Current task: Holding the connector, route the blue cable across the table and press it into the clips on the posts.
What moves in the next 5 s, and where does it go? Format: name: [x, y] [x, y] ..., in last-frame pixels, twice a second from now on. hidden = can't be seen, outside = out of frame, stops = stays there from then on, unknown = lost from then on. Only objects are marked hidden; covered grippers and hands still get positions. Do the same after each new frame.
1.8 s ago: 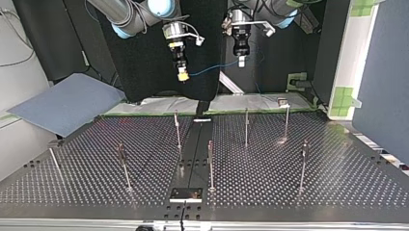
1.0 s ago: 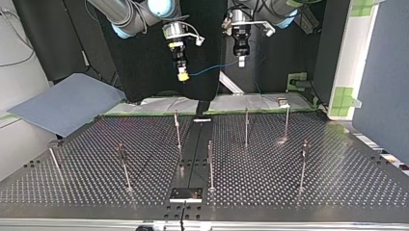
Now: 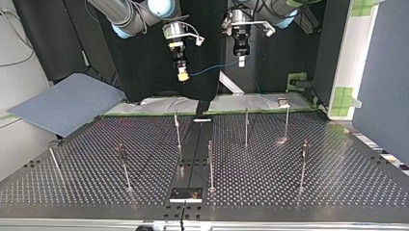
blue cable with connector: [235, 63] [235, 63] [235, 63] [235, 63] [236, 62] [240, 65] [249, 77] [257, 92] [263, 105] [274, 115] [284, 120]
robot's left gripper: [241, 66] [241, 66] [241, 65] [241, 65] [241, 65] [252, 61] [260, 70] [272, 77] [289, 89] [302, 102] [318, 114]
robot's right gripper: [184, 76] [184, 76] [184, 76] [185, 77] [185, 70] [188, 77] [199, 89] [210, 97] [217, 108] [230, 113] [238, 125]

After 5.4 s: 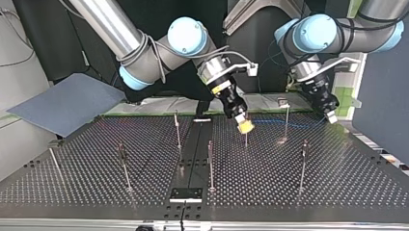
blue cable with connector: [292, 124] [294, 123] [295, 125] [294, 129] [293, 134] [292, 137] [291, 141] [288, 144] [286, 149] [288, 150] [293, 147]
robot's left gripper: [334, 122] [332, 122] [326, 124] [321, 133] [326, 140] [330, 148] [331, 163] [325, 165] [324, 163] [333, 157] [340, 147]
robot's right gripper: [246, 125] [247, 132] [247, 138] [244, 140] [241, 142] [237, 144] [232, 150] [223, 155] [215, 156] [221, 158] [234, 152]

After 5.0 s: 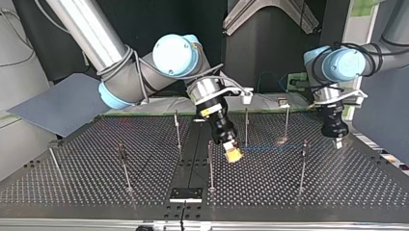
blue cable with connector: [293, 147] [293, 145] [293, 145] [293, 145] [293, 144] [293, 144] [293, 144] [293, 145] [293, 142] [293, 139] [291, 127]
robot's left gripper: [340, 147] [335, 136] [321, 126] [310, 122] [303, 128] [295, 144] [282, 154] [279, 157] [284, 155] [285, 151] [282, 136]
robot's right gripper: [234, 152] [234, 149] [232, 149] [232, 148] [232, 146] [231, 146] [231, 146] [231, 146] [231, 146] [230, 143] [231, 135]

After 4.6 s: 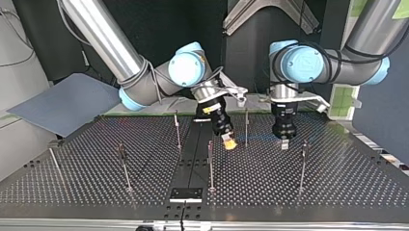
blue cable with connector: [293, 138] [291, 124] [289, 118] [286, 114] [283, 113] [280, 116] [277, 119] [275, 121] stops
robot's left gripper: [285, 148] [280, 132] [274, 110] [266, 107] [265, 110] [265, 118] [264, 124] [262, 134] [266, 134] [264, 126] [263, 118]
robot's right gripper: [230, 141] [229, 133] [222, 123] [222, 109] [219, 107] [211, 112] [201, 118] [195, 121] stops

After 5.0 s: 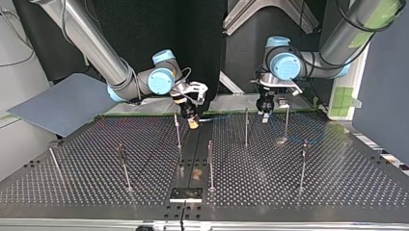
blue cable with connector: [273, 122] [273, 122] [273, 122] [272, 122] [272, 122] [271, 122] [270, 122] [270, 122] [270, 121] [268, 120] [264, 121]
robot's left gripper: [263, 118] [256, 104] [242, 104] [224, 105] [223, 117] [220, 119] [222, 127] [224, 127] [227, 125] [227, 128] [228, 130]
robot's right gripper: [195, 121] [194, 122] [194, 122] [192, 122] [186, 122] [185, 123] [185, 123] [186, 123] [186, 123] [185, 125] [181, 132]

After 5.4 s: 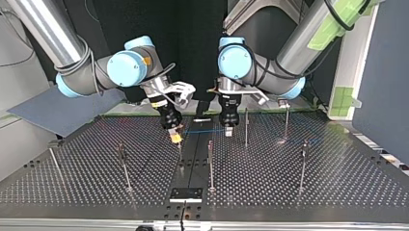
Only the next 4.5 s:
blue cable with connector: [259, 121] [258, 121] [251, 126] [245, 131] [242, 138] [240, 144] [238, 143] [237, 142] [235, 141] [234, 141]
robot's left gripper: [228, 135] [229, 135] [230, 144] [229, 150] [230, 167] [236, 170] [236, 161] [233, 147] [225, 133] [200, 127]
robot's right gripper: [179, 134] [177, 135] [169, 142] [165, 145] [155, 149] [146, 152] [146, 152] [146, 152] [142, 153] [139, 152]

